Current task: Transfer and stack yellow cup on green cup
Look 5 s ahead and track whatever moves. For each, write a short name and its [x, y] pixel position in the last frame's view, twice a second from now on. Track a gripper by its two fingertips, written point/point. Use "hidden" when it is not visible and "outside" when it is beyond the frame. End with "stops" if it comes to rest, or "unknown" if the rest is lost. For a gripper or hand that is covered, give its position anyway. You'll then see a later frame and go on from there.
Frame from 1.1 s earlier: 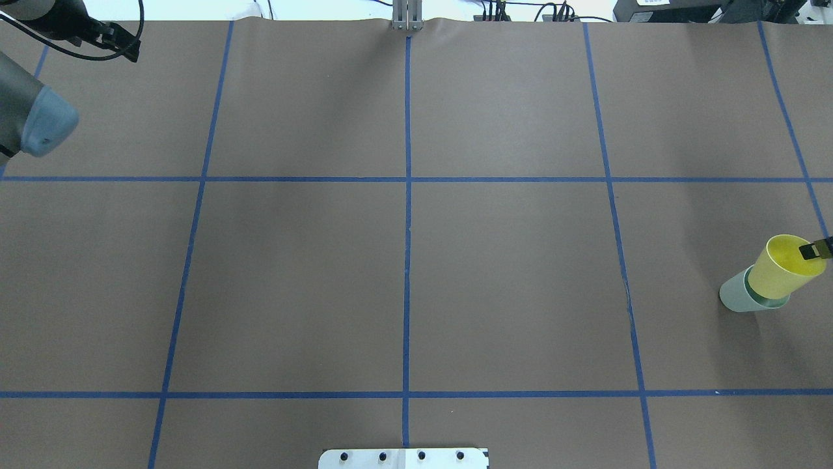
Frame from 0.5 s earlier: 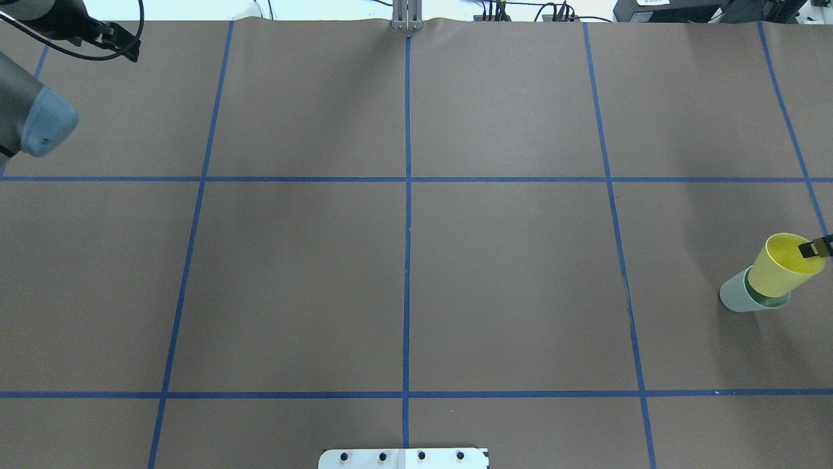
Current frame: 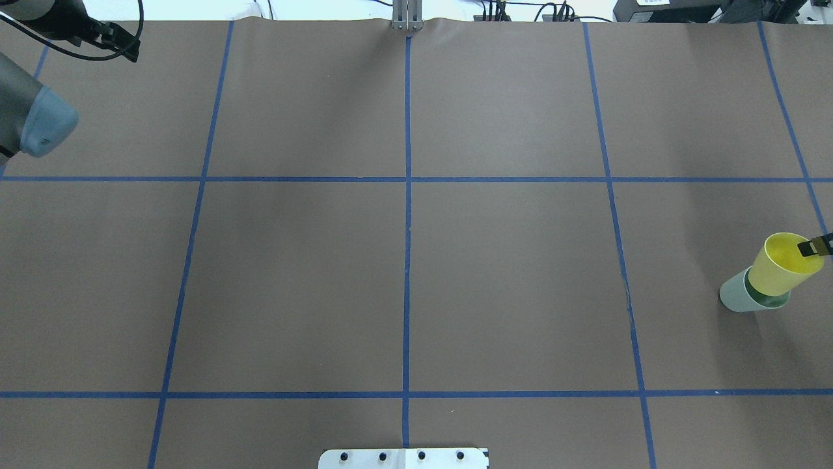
yellow cup: [784, 264] [773, 275] [763, 284] stops
robot's left gripper: [84, 41]/[135, 56] [83, 42]/[135, 57] [68, 34]/[121, 51] outside/[31, 48] outside outside outside outside outside outside outside
robot's right gripper: [803, 248]/[805, 247] [791, 251]/[819, 242] [791, 250]/outside [809, 241]/outside [832, 237]/outside outside outside outside outside outside outside

